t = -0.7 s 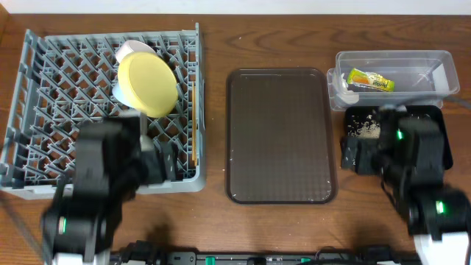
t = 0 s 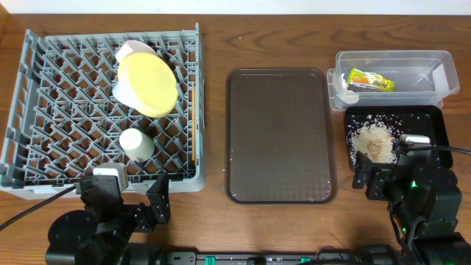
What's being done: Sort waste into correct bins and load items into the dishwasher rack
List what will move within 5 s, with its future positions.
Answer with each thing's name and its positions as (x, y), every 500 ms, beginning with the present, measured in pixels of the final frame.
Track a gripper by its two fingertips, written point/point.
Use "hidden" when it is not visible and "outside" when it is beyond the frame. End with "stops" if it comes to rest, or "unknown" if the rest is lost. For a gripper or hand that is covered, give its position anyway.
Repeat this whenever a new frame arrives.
robot's left gripper: (127, 164)/(171, 171) (127, 164)/(171, 171) (127, 164)/(172, 171) (127, 164)/(172, 171) (127, 164)/(172, 171) (127, 164)/(172, 171) (128, 167)/(171, 171) (131, 144)/(171, 146) stops
robot's right gripper: (359, 154)/(403, 157) (363, 155)/(408, 159) (350, 152)/(392, 151) (340, 152)/(379, 150) stops

